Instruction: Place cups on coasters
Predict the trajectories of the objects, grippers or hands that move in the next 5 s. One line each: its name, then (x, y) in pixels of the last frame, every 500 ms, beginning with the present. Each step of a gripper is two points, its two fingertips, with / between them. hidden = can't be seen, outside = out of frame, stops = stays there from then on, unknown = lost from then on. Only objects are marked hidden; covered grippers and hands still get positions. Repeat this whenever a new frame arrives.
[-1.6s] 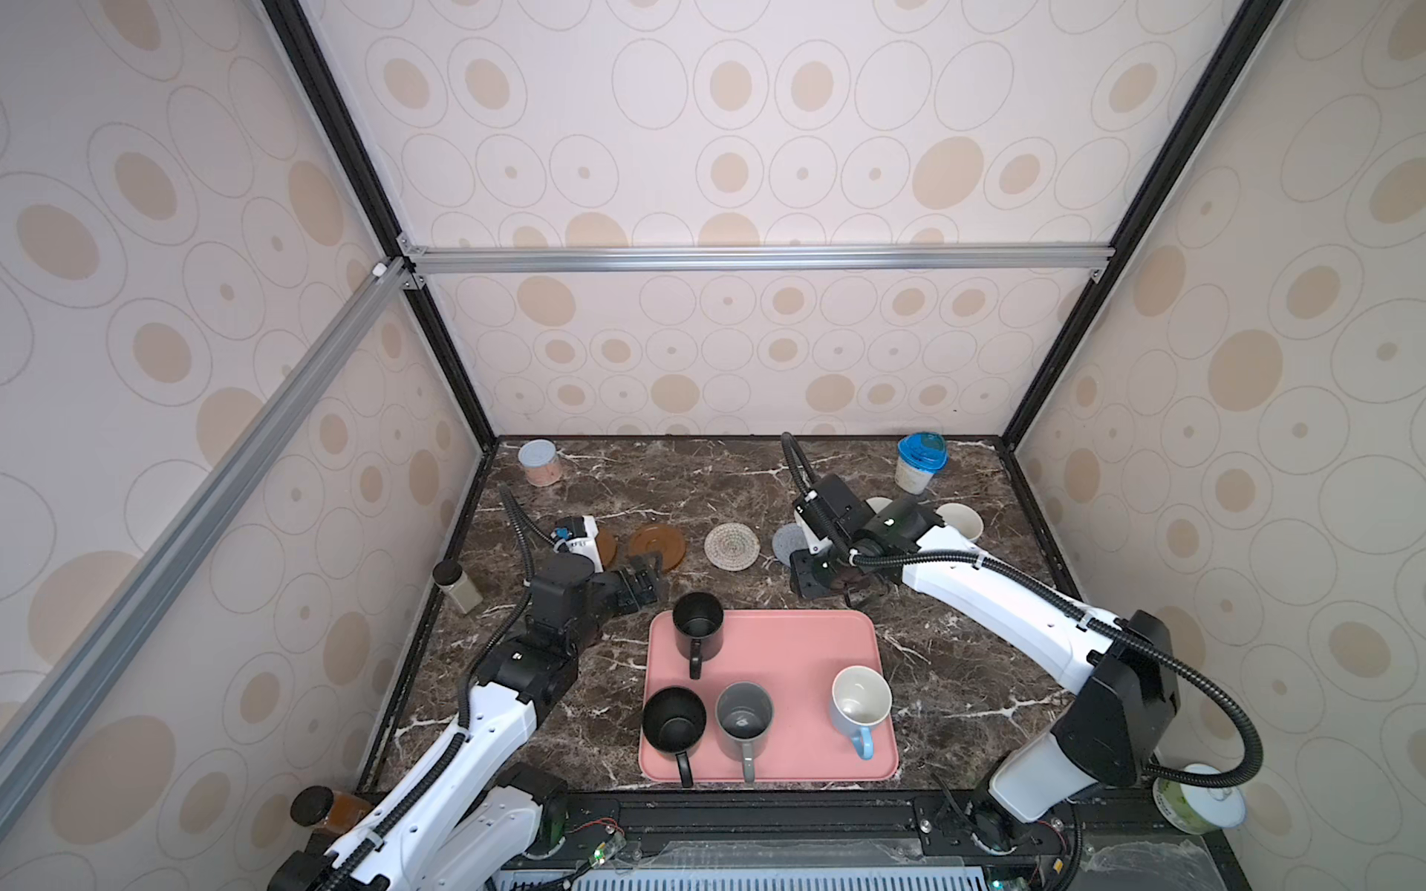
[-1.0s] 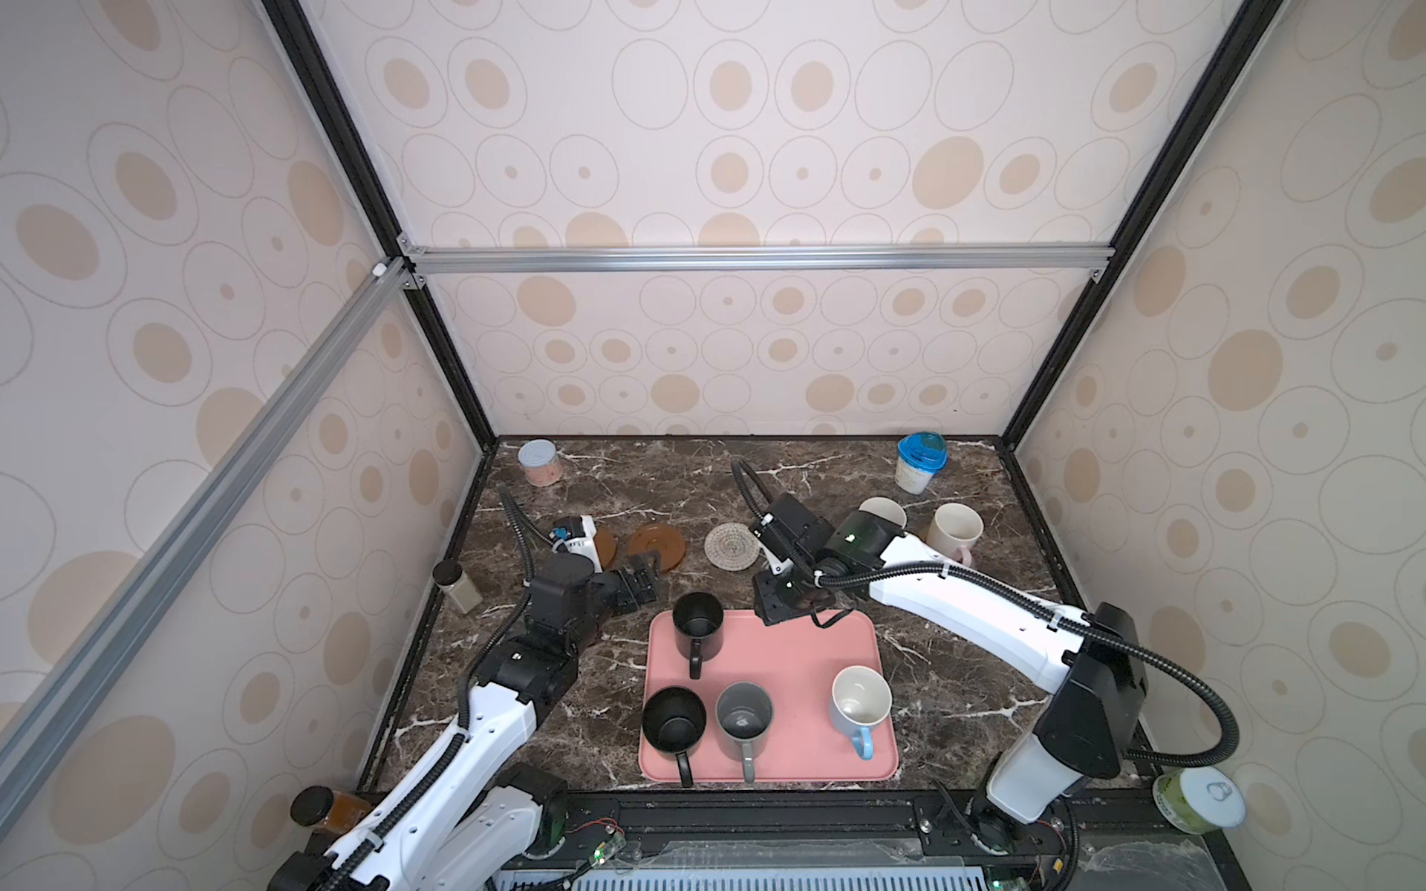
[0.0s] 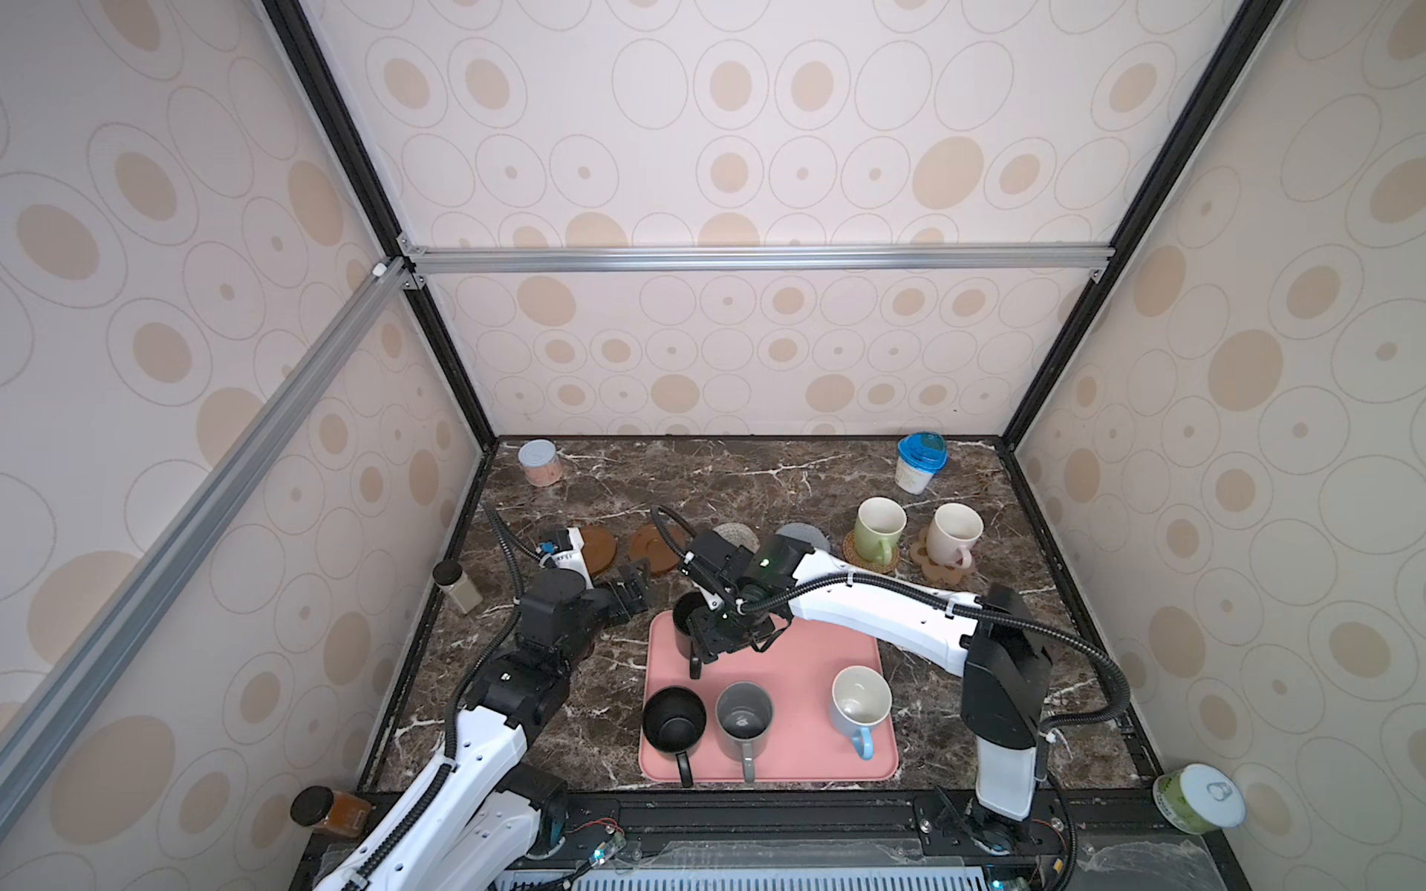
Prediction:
tall black mug: (697, 626) (697, 626) (700, 626) (705, 626) (706, 626) (707, 625) (708, 624) (711, 619) (716, 612) (720, 604) (735, 589)
right gripper: (691, 633)/(713, 659) (687, 634)/(710, 659) (688, 637)/(713, 659) (698, 643)/(719, 659) (704, 646)/(722, 659) (708, 648)/(724, 659) (712, 650)/(726, 659) (714, 646)/(728, 655) (717, 640)/(730, 649) (719, 633)/(732, 642) (730, 621)/(744, 629)

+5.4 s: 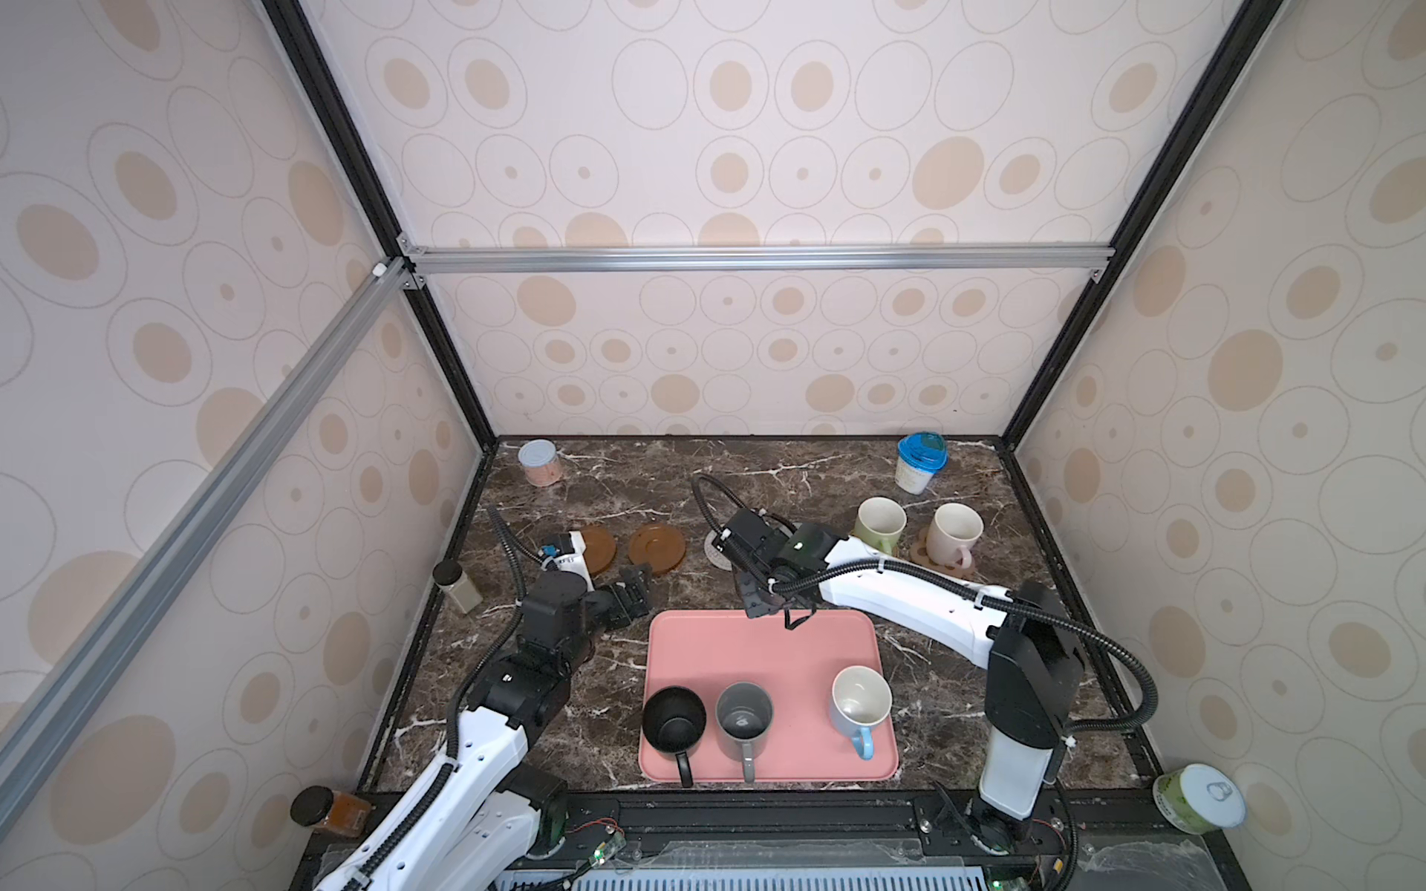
tall black mug: (753, 575) (764, 568) (775, 555) (789, 544) (798, 538) stops
right gripper: (746, 608)/(760, 617) (755, 599)/(769, 608) (764, 586)/(778, 595) (775, 575)/(789, 584) (783, 567)/(796, 576) stops

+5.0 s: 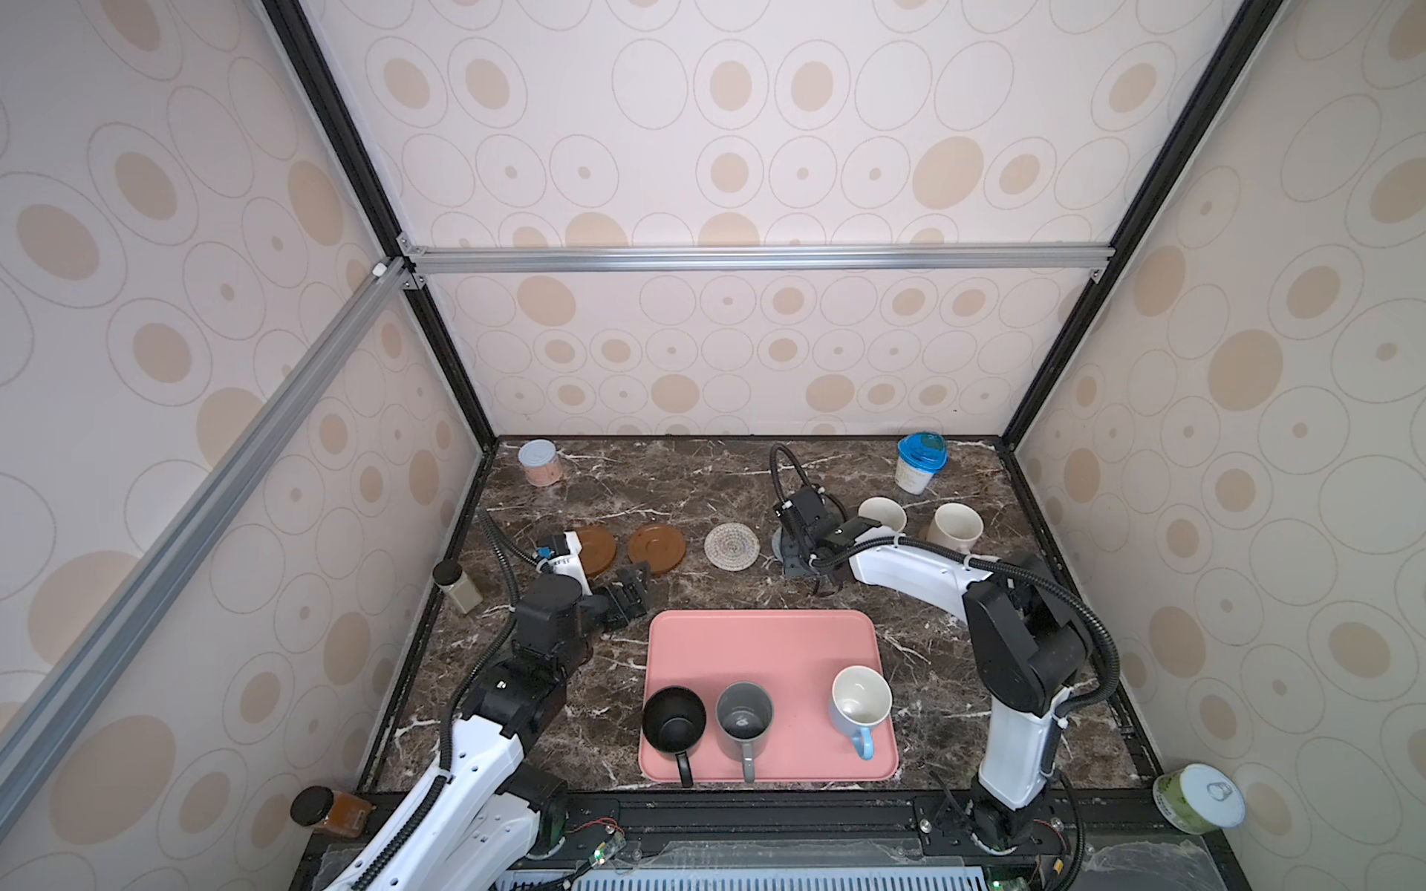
left gripper: (642, 570)/(648, 608) (642, 570)/(648, 608) (642, 570)/(648, 608) (642, 570)/(648, 608) (644, 570)/(648, 608) (644, 568)/(651, 606) (670, 561)/(674, 598) (696, 553)/(697, 589) (708, 585)/(707, 620) (710, 643)/(708, 677) (704, 697)/(699, 730)
right gripper: (789, 572)/(802, 581) (787, 568)/(804, 579) (787, 566)/(807, 579) (787, 566)/(809, 579) (789, 561)/(813, 577) (798, 541)/(816, 568) (820, 538)/(834, 566) (842, 534)/(853, 564) stops

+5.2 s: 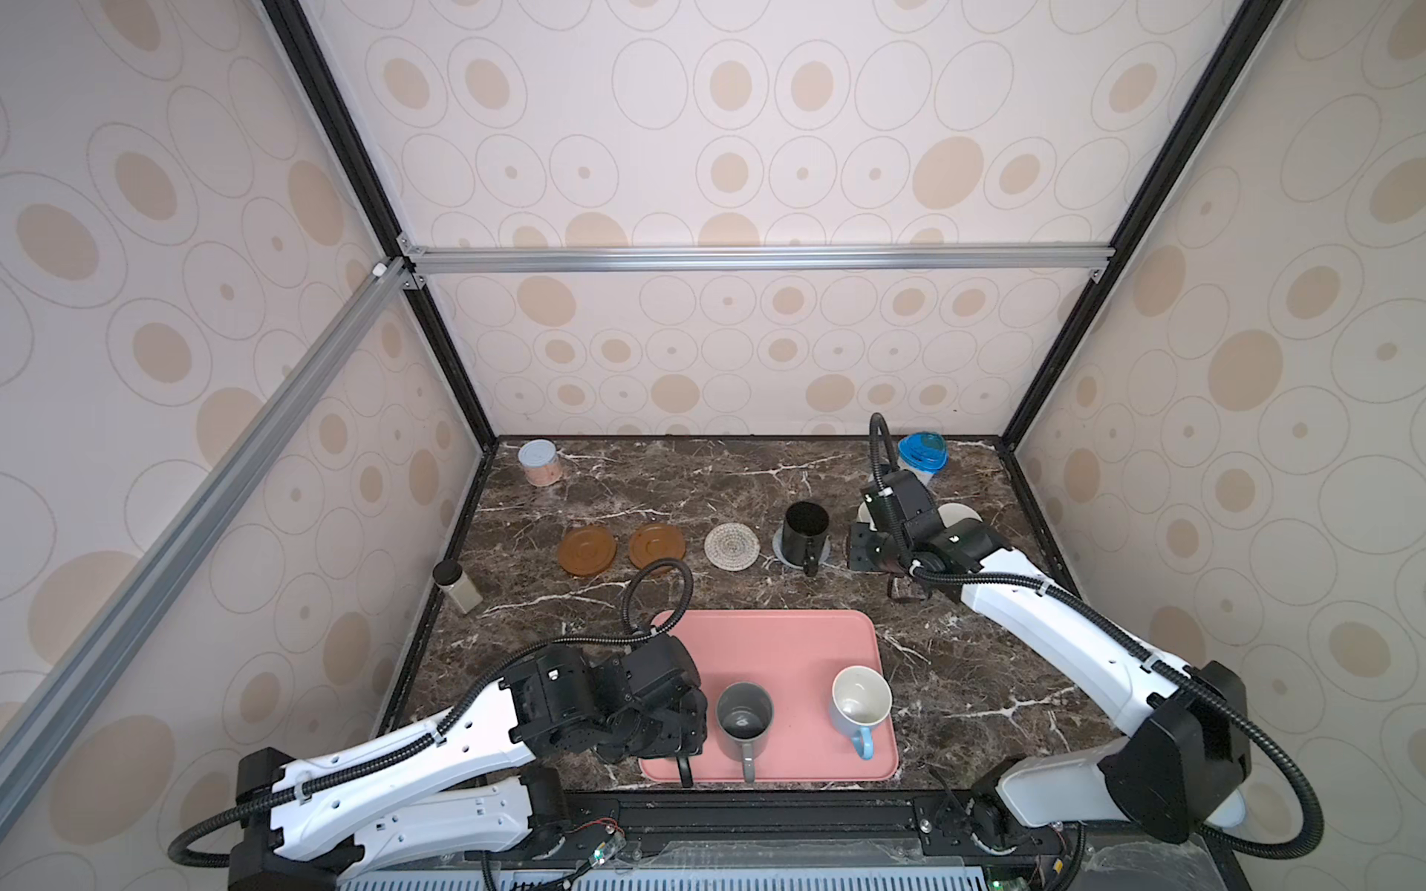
left gripper: (700, 717)/(693, 751) (706, 743)/(699, 772) (705, 748)/(698, 775) (701, 744)/(695, 771) (698, 736)/(692, 762) (699, 728)/(692, 752) (701, 720)/(695, 744) stops

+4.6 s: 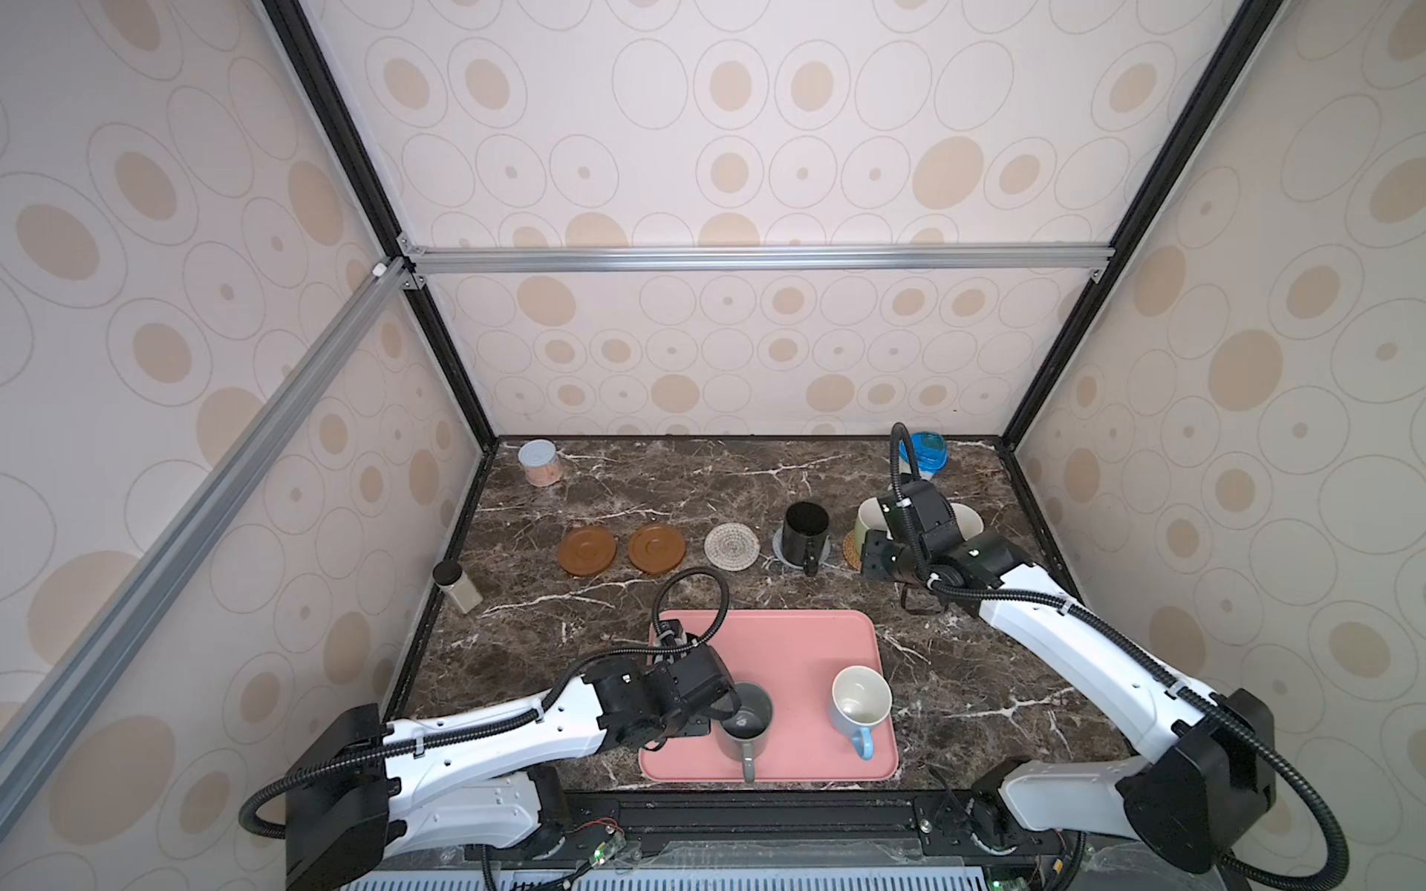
left gripper: (704, 711)/(697, 735) (704, 708)/(697, 733) (709, 680)/(704, 706) (715, 647)/(711, 673) (726, 593)/(721, 620) (737, 548)/(730, 574) (745, 537)/(736, 561) stops

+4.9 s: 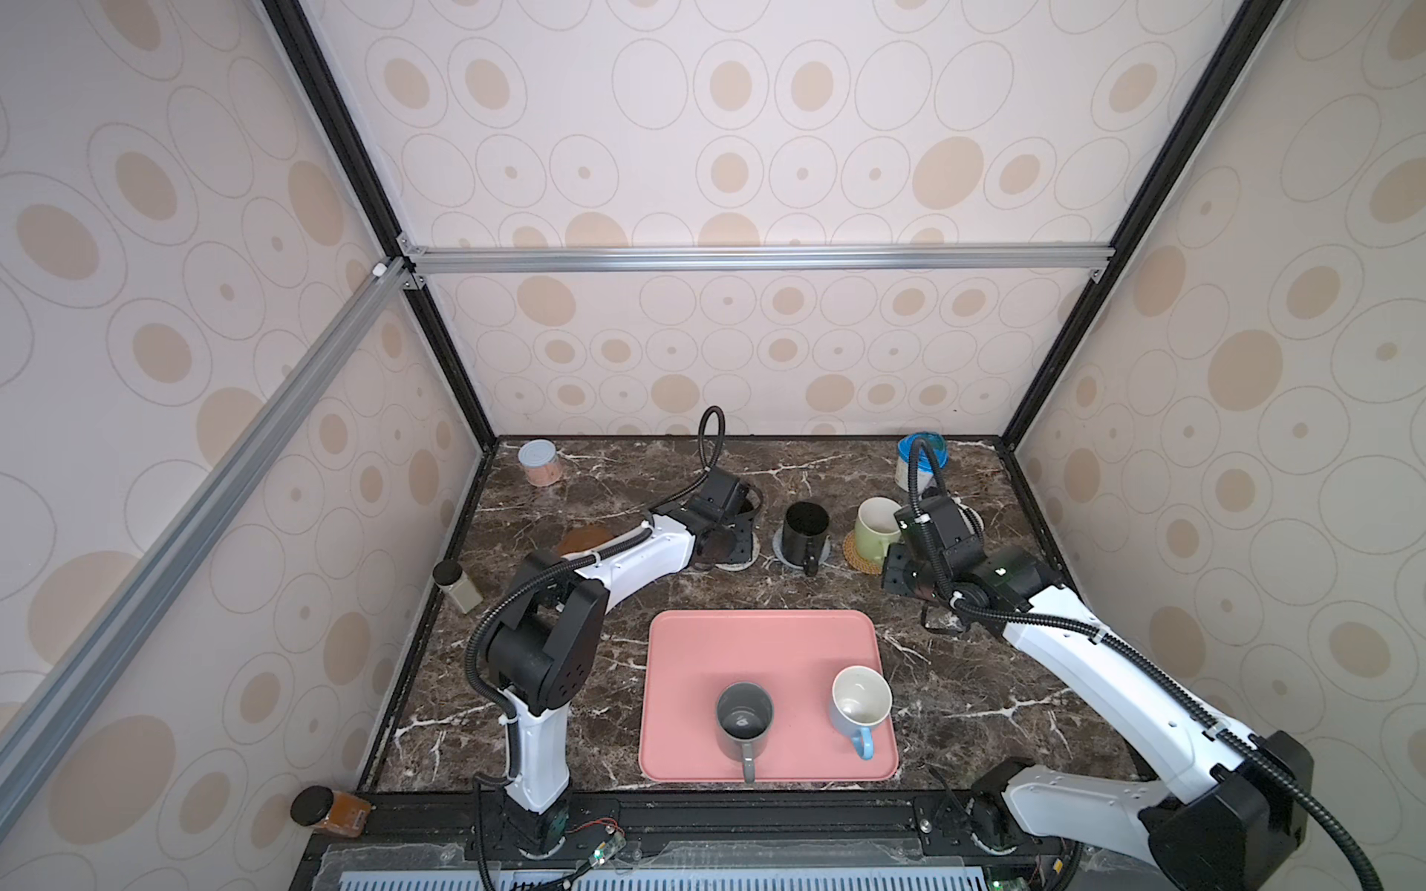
left gripper: (749, 535)/(740, 561) (749, 533)/(739, 561) (749, 532)/(738, 561) (749, 530)/(738, 561) (747, 530)/(735, 564) (745, 527)/(733, 564) (740, 523)/(732, 561) (739, 561)/(730, 599) (743, 628)/(732, 666) (758, 702)/(745, 742) (761, 714)/(748, 755)

